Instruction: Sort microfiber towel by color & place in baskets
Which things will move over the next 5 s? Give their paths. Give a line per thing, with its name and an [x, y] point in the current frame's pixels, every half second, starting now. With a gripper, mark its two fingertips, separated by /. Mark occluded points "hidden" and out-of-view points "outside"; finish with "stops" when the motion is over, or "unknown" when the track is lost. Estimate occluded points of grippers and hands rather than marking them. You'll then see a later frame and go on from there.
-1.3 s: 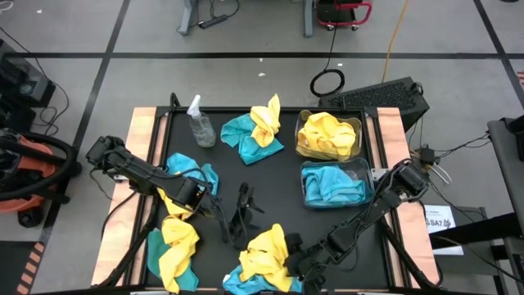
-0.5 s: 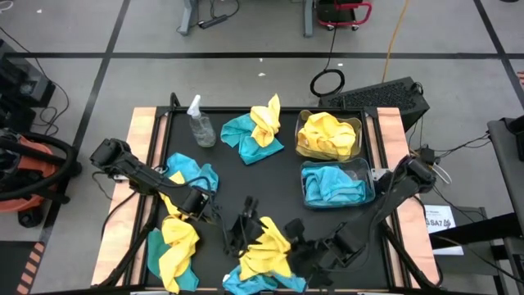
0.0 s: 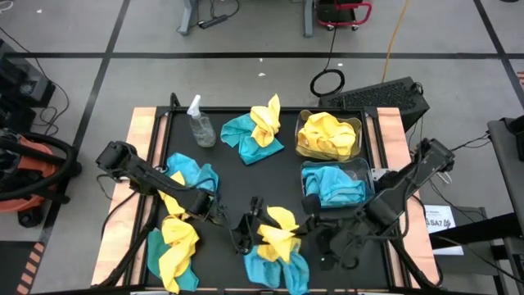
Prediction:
yellow microfiber towel: [278, 234] [284, 225] [289, 217] [295, 205] [303, 176] [312, 155] [317, 145] stops
robot's left gripper: [276, 227]/[270, 245] [294, 224]/[289, 248] [298, 226]/[296, 235] [297, 204]/[297, 204] [303, 171]/[303, 171] [313, 148]/[313, 148] [317, 135]/[317, 135] [315, 132]/[315, 132] [315, 140]/[315, 140] [316, 144]/[316, 144] [313, 145]/[313, 145]
robot's right gripper: [292, 232]/[292, 232] [291, 218]/[291, 218] [289, 215]/[289, 215] [307, 220]/[307, 220] [311, 196]/[313, 188] [313, 170]/[322, 159] [316, 178]/[325, 168] [318, 185]/[327, 174] [322, 157]/[336, 145] [315, 157]/[330, 142] [317, 142]/[333, 127]

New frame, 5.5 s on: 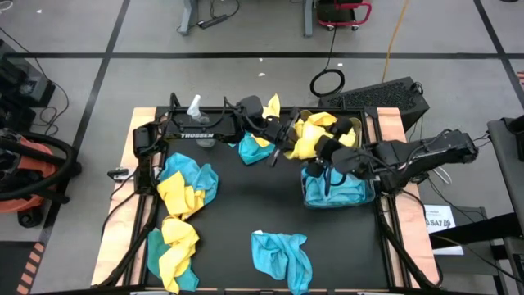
yellow microfiber towel: [313, 140] [314, 138] [318, 134] [322, 125] [323, 130] [325, 134] stops
robot's left gripper: [309, 152]/[309, 153] [310, 149]/[308, 153] [302, 119]/[299, 134] [283, 137]/[279, 151] [277, 173]/[269, 185] [273, 204]/[262, 215] [268, 217]/[257, 228] stops
robot's right gripper: [302, 142]/[313, 125] [304, 137]/[305, 136] [316, 132]/[316, 132] [327, 120]/[327, 120] [328, 123]/[328, 123] [326, 137]/[326, 137] [322, 145]/[322, 145] [322, 144]/[325, 137] [328, 142]/[333, 131] [344, 152]/[346, 146] [356, 156]/[356, 154]

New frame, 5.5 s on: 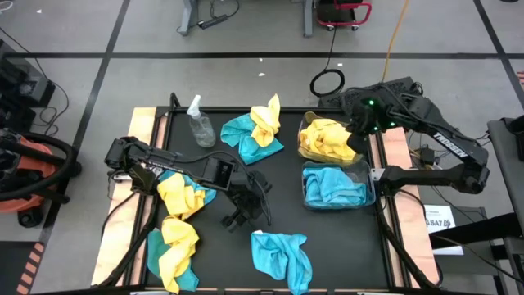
teal microfiber towel: [256, 146] [256, 146] [256, 146] [256, 146] [256, 146] [256, 146] [257, 144] [254, 141] [253, 145] [256, 157] [253, 173]
robot's left gripper: [266, 213]/[256, 225] [263, 199]/[255, 211] [263, 187]/[257, 199] [259, 170]/[254, 182] [253, 153]/[252, 165] [251, 152]/[250, 163] [248, 154]/[248, 155] [248, 137]/[248, 137] [247, 125]/[247, 125] [254, 154]/[254, 154] [252, 172]/[252, 172]
robot's right gripper: [345, 130]/[346, 129] [329, 135]/[330, 133] [328, 149]/[329, 147] [331, 143]/[333, 140] [332, 140]/[338, 131] [328, 143]/[333, 134] [322, 149]/[326, 139] [318, 157]/[320, 146] [312, 163]/[314, 151] [307, 171]/[307, 159] [302, 177]/[301, 164]

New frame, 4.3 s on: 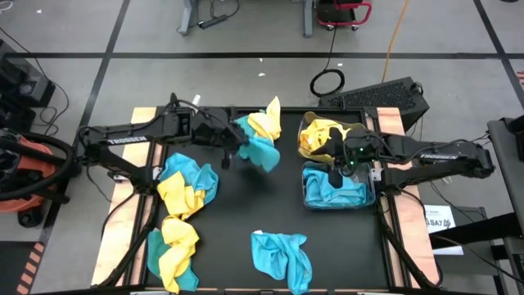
teal microfiber towel: [257, 151] [254, 166] [251, 182] [254, 184] [272, 179] [291, 174] [315, 170] [325, 177] [329, 181] stops
robot's left gripper: [253, 141]/[253, 141] [253, 165]/[253, 165] [251, 180]/[250, 183] [251, 175]/[245, 191] [249, 181]/[247, 186] [275, 173]/[275, 174] [308, 166]/[307, 167] [324, 172]/[324, 173] [323, 181]/[323, 183] [321, 180]/[320, 186] [322, 180]/[319, 191]
robot's right gripper: [310, 167]/[310, 155] [302, 175]/[302, 163] [302, 177]/[301, 164] [302, 177]/[301, 165] [302, 177]/[301, 165] [313, 184]/[312, 172] [339, 178]/[340, 168] [344, 178]/[345, 168] [343, 178]/[344, 166] [324, 183]/[325, 169] [317, 182]/[320, 168]

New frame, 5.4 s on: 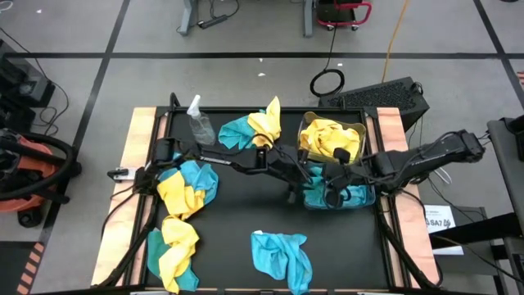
robot's left gripper: [316, 177]/[313, 188] [286, 168]/[282, 180] [258, 161]/[256, 174] [230, 167]/[228, 179] [228, 173]/[225, 186] [225, 176]/[222, 188] [240, 202]/[235, 214] [265, 229]/[258, 239] [275, 243]/[267, 252] [285, 237]/[274, 249] [275, 244]/[274, 245]
robot's right gripper: [319, 180]/[320, 177] [336, 179]/[336, 179] [342, 181]/[342, 180] [341, 187]/[341, 187] [342, 187]/[345, 181] [334, 180]/[338, 170] [321, 188]/[322, 176] [317, 201]/[317, 189] [311, 228]/[308, 215] [305, 244]/[302, 230] [301, 247]/[298, 234]

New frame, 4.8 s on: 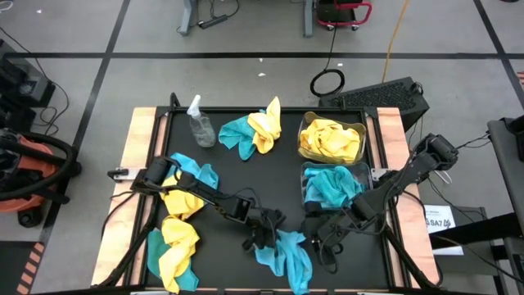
light blue microfiber towel: [286, 256] [287, 245] [292, 206] [287, 192] [284, 185] [298, 180] [312, 174] [327, 169] [334, 177] [334, 184] [332, 185]
robot's left gripper: [279, 240]/[273, 246] [277, 230]/[277, 230] [282, 198]/[282, 198] [280, 191]/[280, 191] [284, 190]/[284, 190] [286, 188]/[284, 193] [272, 174]/[269, 189] [248, 178]/[245, 192] [247, 182]/[243, 195] stops
robot's right gripper: [302, 247]/[299, 234] [301, 247]/[299, 234] [298, 222]/[298, 208] [289, 203]/[294, 182] [281, 196]/[286, 176] [281, 181]/[281, 179] [292, 174]/[292, 173] [334, 160]/[334, 159] [346, 169]/[347, 169] [349, 184]/[350, 183] [353, 189]/[353, 188]

